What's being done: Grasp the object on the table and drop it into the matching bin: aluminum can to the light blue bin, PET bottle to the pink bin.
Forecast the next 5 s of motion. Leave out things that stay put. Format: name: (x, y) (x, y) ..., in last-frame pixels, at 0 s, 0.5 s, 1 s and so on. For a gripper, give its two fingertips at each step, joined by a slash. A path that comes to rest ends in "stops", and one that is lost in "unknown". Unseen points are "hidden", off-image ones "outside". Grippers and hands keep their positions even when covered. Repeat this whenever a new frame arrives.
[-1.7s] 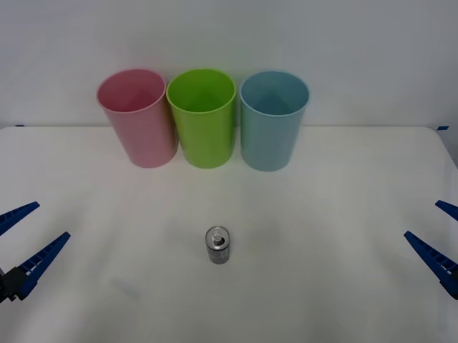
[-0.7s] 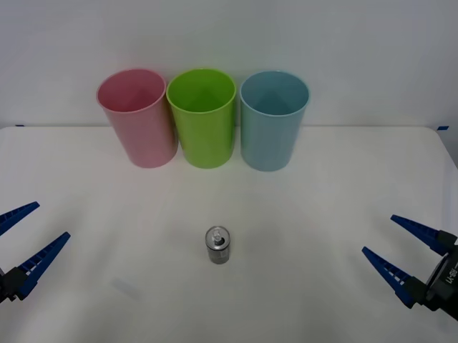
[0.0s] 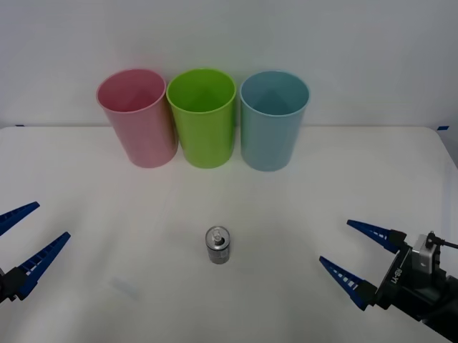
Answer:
robot's right gripper: (325, 256)/(351, 223) (294, 253)/(318, 218) (271, 259)/(292, 221) (249, 261)/(268, 223) (223, 263)/(244, 225) (207, 264)/(228, 225) (200, 264)/(221, 224) (194, 263)/(215, 223) (192, 262)/(214, 223) (196, 257)/(212, 228) (203, 243)/(204, 240)

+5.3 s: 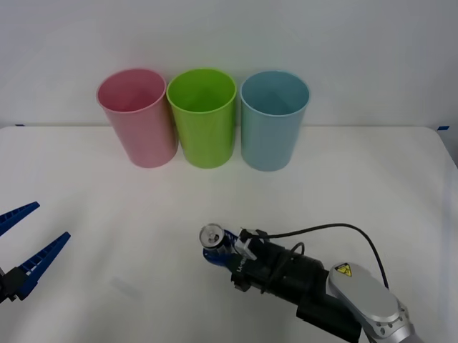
aluminum can: (215, 244) (236, 236) (264, 206) (289, 164) (294, 133) (299, 101) (301, 76) (293, 71) (284, 65) (279, 61) hidden
robot's right gripper: (206, 242)/(207, 239) (224, 234)/(226, 232) (248, 200)/(250, 198) (277, 154)/(279, 153) (294, 119)/(297, 117) (295, 84)/(297, 82) (288, 67)/(291, 66) (278, 57)/(281, 57) (272, 54)/(274, 53) (264, 57)/(278, 52) (252, 60)/(291, 48)

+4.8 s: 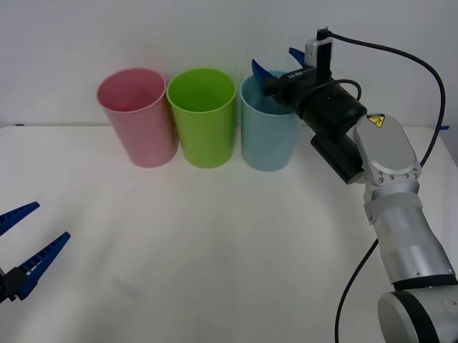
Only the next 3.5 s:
robot's right gripper: (255, 59)/(288, 49) (255, 63)/(295, 50) (273, 78)/(313, 61) (287, 113)/(326, 90) (301, 166)/(336, 134) (315, 216)/(345, 174) (335, 251)/(361, 206) (347, 272)/(373, 226)

